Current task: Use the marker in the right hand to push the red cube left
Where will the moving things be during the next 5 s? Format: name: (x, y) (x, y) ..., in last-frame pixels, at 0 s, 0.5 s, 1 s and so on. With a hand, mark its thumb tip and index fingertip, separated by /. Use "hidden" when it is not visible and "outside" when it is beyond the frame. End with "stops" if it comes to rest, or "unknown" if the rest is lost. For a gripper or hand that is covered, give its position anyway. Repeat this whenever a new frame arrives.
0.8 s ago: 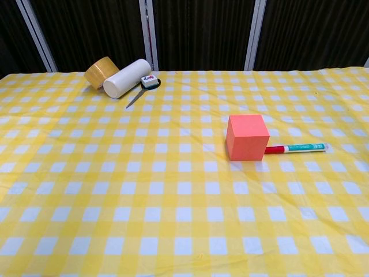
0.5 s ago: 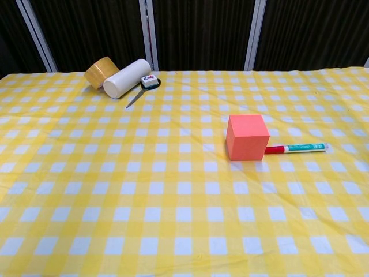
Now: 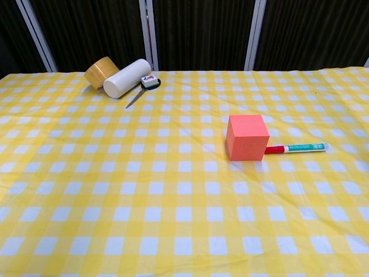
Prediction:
red cube: (247, 137) (247, 137) (247, 137) (247, 137) (247, 137) (247, 137) (247, 137) (247, 137) (247, 137) (244, 137) (220, 138)
marker with red cap: (296, 148) (296, 148) (296, 148) (296, 148) (295, 147) (296, 146) (299, 134) (305, 125) (305, 132) (297, 136) (270, 138)
right robot hand: outside (356, 128)/(342, 98) (325, 136)/(315, 113) (299, 143)/(293, 125) (296, 148)/(295, 134) (296, 150)/(298, 141) (299, 139)/(302, 129) (305, 130)/(308, 119) (306, 137)/(308, 127) (298, 141)/(300, 131) (273, 144)/(275, 134)

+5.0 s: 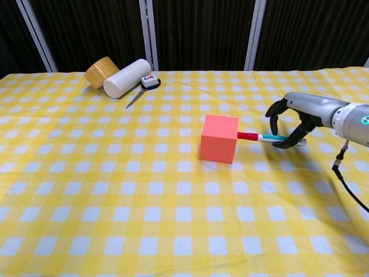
red cube: (220, 138) (220, 138) (216, 138) (199, 140) (180, 143) (180, 143) (180, 143) (154, 144) (126, 148) (119, 149) (118, 149)
marker with red cap: (270, 138) (281, 140) (277, 141) (250, 142) (237, 146) (251, 148) (238, 149) (206, 147) (179, 154) (189, 147) (258, 135)
right robot hand: (273, 144)/(275, 134) (283, 146)/(285, 136) (279, 146)/(281, 136) (253, 148)/(255, 138) (239, 151)/(241, 141) (252, 154)/(255, 143) (240, 155)/(243, 144) (208, 153)/(211, 143) (181, 160)/(185, 150) (191, 153)/(195, 143) (259, 141)/(261, 131)

